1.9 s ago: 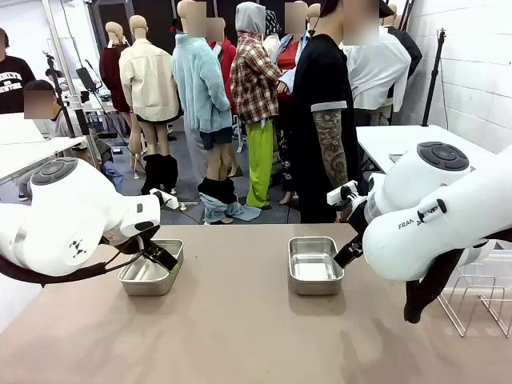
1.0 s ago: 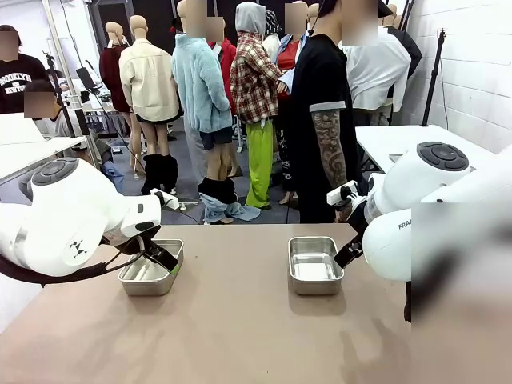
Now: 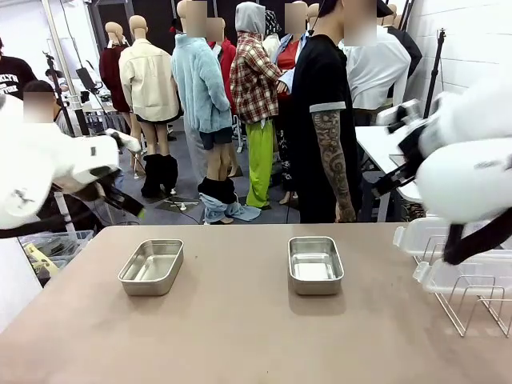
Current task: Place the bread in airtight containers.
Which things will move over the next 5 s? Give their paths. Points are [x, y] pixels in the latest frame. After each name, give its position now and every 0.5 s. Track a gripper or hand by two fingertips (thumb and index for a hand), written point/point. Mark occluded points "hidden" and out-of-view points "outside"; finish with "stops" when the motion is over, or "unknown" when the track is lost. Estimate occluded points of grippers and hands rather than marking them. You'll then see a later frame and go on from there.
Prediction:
metal baking tray: [442, 170] [442, 170] [442, 170] [433, 168] [400, 163] [344, 168] [278, 182] [245, 190] stops
golden croissant: hidden [427, 163] [430, 163] [422, 160] [391, 156] [334, 161] [273, 176] [242, 185] [240, 188] [244, 188] [245, 187]
golden croissant: hidden [419, 157] [419, 157] [416, 153] [398, 150] [358, 157] [307, 173] [280, 183] [278, 186] [282, 187] [282, 186]
metal tongs: hidden [448, 174] [448, 174] [437, 172] [390, 166] [306, 167] [239, 177] [208, 184] [206, 187] [211, 186] [212, 184]
hand on the left: [354, 225]/[346, 234] [389, 206]/[383, 216] [447, 175]/[445, 186] [432, 174]/[427, 186] [377, 160]/[369, 177] [291, 161]/[281, 177] [224, 172]/[216, 185] [190, 179]/[183, 190] [188, 180]/[180, 192] [193, 180]/[184, 191] [193, 179]/[185, 190]
hand on the right: outside outside [408, 144]/[405, 151] [412, 138]/[408, 148] [401, 130]/[399, 143] [373, 135]/[377, 151] [331, 153]/[337, 173] [308, 164]/[313, 184] [305, 168]/[309, 187] [309, 169]/[313, 188] [309, 169]/[313, 189]
robot's left gripper: [139, 214]/[111, 200] [86, 212]/[55, 204] [90, 211]/[58, 203] [89, 211]/[57, 204] [89, 211]/[57, 204] [89, 211]/[57, 204] [89, 211]/[57, 204] [89, 211]/[57, 204] [89, 211]/[57, 204] [89, 211]/[57, 204] [120, 204]/[89, 196]
robot's right gripper: [418, 175]/[383, 189] outside outside outside outside outside outside outside outside outside outside/[487, 151]

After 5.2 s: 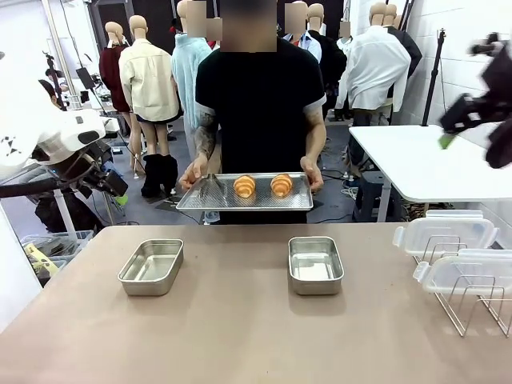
robot's left gripper: [124, 203]/[92, 196] [128, 227]/[96, 225] [130, 246]/[98, 247] [133, 247]/[101, 248] [145, 260]/[115, 262] [148, 266]/[119, 268] [148, 267]/[118, 269] [144, 272]/[125, 273] [140, 274]/[135, 274] stops
robot's right gripper: [481, 147]/[435, 148] [397, 186]/[359, 185] [374, 215]/[339, 215] [375, 214]/[340, 214] [355, 237]/[323, 238] [345, 249]/[315, 251] [347, 256]/[317, 257] [337, 260]/[322, 261] [329, 258]/[328, 258] stops

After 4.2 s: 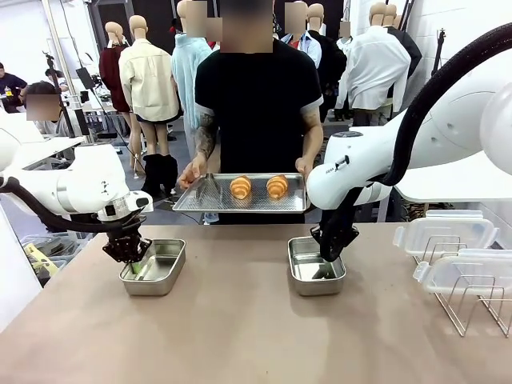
rectangular steel container: [153, 267] [156, 265] [160, 262] [161, 256] [153, 240] [148, 238] stops
rectangular steel container: [316, 266] [315, 264] [313, 262] [313, 256] [324, 239] [334, 235] stops
golden croissant: [240, 187] [239, 188] [238, 188] [237, 189] [236, 187] [236, 185] [237, 185] [238, 186] [231, 183] [182, 187] [160, 228]
metal tongs: [209, 185] [208, 185] [207, 185] [205, 186] [204, 184] [204, 180] [212, 171] [229, 161] [226, 164] [182, 166] [160, 200]
hand on the left: [191, 179]/[182, 190] [190, 179]/[181, 190] [189, 179]/[180, 190] [189, 179]/[179, 189] [197, 176]/[183, 187] [210, 174]/[191, 183] [219, 169]/[202, 173] [234, 155]/[218, 161] [229, 155]/[215, 161] [192, 156]/[173, 156] [176, 179]/[154, 180]
hand on the right: [302, 170]/[306, 189] [300, 171]/[306, 189] [299, 172]/[305, 190] [298, 175]/[304, 191] [298, 183]/[304, 191] [299, 186]/[304, 191] [300, 186]/[305, 191] [302, 186]/[307, 191] [303, 187]/[309, 192] stops
robot's left gripper: [137, 273]/[136, 273] [137, 273]/[136, 273] [137, 274]/[136, 274] [147, 264]/[146, 264] [131, 244]/[130, 244] stops
robot's right gripper: [330, 259]/[328, 259] [330, 259]/[328, 259] [329, 259]/[328, 259] [327, 250]/[326, 250] [343, 232]/[342, 231] [349, 232]/[347, 232] stops

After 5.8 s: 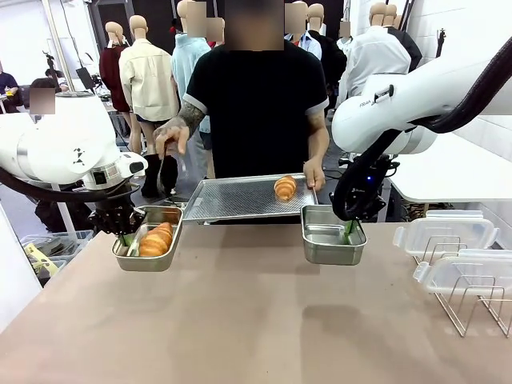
rectangular steel container: [148, 238] [148, 238] [148, 238] [148, 238] [148, 239] [148, 240] [143, 258] [139, 273] [139, 278] stops
metal baking tray: [251, 198] [245, 195] [239, 192] [234, 190] [238, 190] stops
golden croissant: [156, 240] [156, 240] [156, 240] [156, 240] [156, 241] [155, 241] [149, 260] [145, 276] stops
golden croissant: [285, 188] [279, 186] [273, 184] [270, 183] [274, 183] [278, 183] stops
metal tongs: [171, 164] [186, 171] [201, 179] [206, 181] [210, 181] [215, 181] stops
hand on the left: [182, 152]/[162, 158] [192, 162]/[175, 169] [202, 172]/[189, 181] [205, 175]/[192, 185] [210, 175]/[196, 184] [214, 175]/[201, 183] stops
hand on the right: [311, 186]/[317, 190] [305, 185]/[310, 189] [299, 183]/[304, 188] [295, 183]/[300, 188] [300, 183]/[304, 188] [304, 182]/[308, 188] stops
robot's left gripper: [129, 244]/[129, 244] [129, 244]/[129, 244] [129, 244]/[129, 244] [129, 244]/[129, 244] [129, 244]/[129, 244] [130, 245]/[129, 245] [121, 262]/[120, 262] [121, 282]/[120, 282] [126, 279]/[117, 279] [126, 262]/[101, 261] [91, 241]/[56, 240]

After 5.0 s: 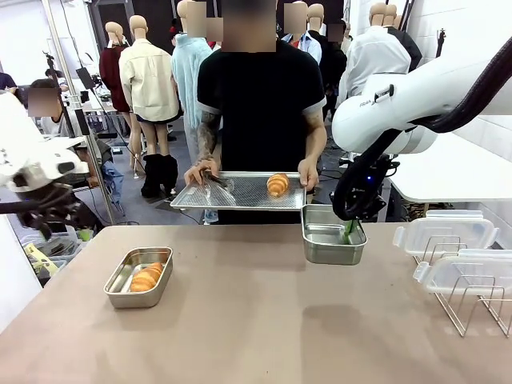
metal baking tray: [240, 191] [241, 191] [239, 189] [238, 191] [236, 196] [240, 194] [250, 192] [255, 195] [254, 195] [252, 193] [248, 191]
golden croissant: [278, 185] [278, 184] [277, 183] [275, 184] [272, 187] [257, 176] [271, 170] [317, 214] [325, 227] [322, 231] [321, 233]
metal tongs: [215, 182] [215, 182] [214, 180] [230, 161] [255, 165] [246, 160] [255, 156] [293, 183] [273, 186] [237, 180] [215, 176]
hand on the left: [216, 175]/[201, 184] [216, 175]/[201, 184] [214, 174]/[199, 183] [230, 152]/[216, 159] [252, 151]/[239, 160] [243, 144]/[230, 154] [247, 139]/[233, 150] [283, 162]/[268, 174] [264, 168]/[250, 179] [229, 169]/[217, 179] [207, 169]/[196, 179]
hand on the right: [304, 184]/[309, 190] [305, 184]/[310, 190] [304, 183]/[308, 190] [302, 183]/[307, 190] [298, 183]/[304, 190] [301, 182]/[307, 188] [308, 179]/[314, 184] stops
robot's left gripper: [91, 241]/[56, 240] [54, 230]/[17, 231] [59, 231]/[22, 232] stops

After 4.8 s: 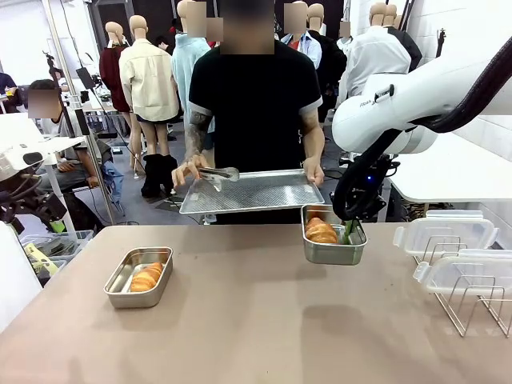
rectangular steel container: [332, 235] [332, 235] [332, 235] [332, 237] [332, 246] [330, 258] [323, 262] stops
metal baking tray: [251, 192] [244, 188] [240, 186] [244, 189] [244, 189] [246, 190] [242, 192] [238, 193] [236, 193] stops
golden croissant: [321, 233] [321, 233] [321, 233] [321, 235] [322, 244] [320, 258] [314, 262] stops
metal tongs: [216, 176] [214, 177] [213, 178] [215, 181] [216, 180] [219, 182] [217, 183] [214, 183] [212, 184] stops
hand on the right: [311, 180]/[318, 185] [308, 178]/[314, 183] [305, 177]/[311, 183] [307, 178]/[313, 184] [308, 179]/[312, 185] [310, 181]/[314, 187] [306, 182]/[310, 190] [301, 183]/[307, 190] [299, 184]/[306, 191] stops
robot's right gripper: [348, 232]/[347, 232] [348, 232]/[347, 232] [348, 232]/[347, 232] [348, 232]/[347, 232] [351, 241]/[349, 241] [347, 252]/[345, 252] [339, 256]/[338, 256] [344, 255]/[330, 255] [352, 242]/[322, 244] [370, 229]/[336, 239] [414, 210]/[384, 228]

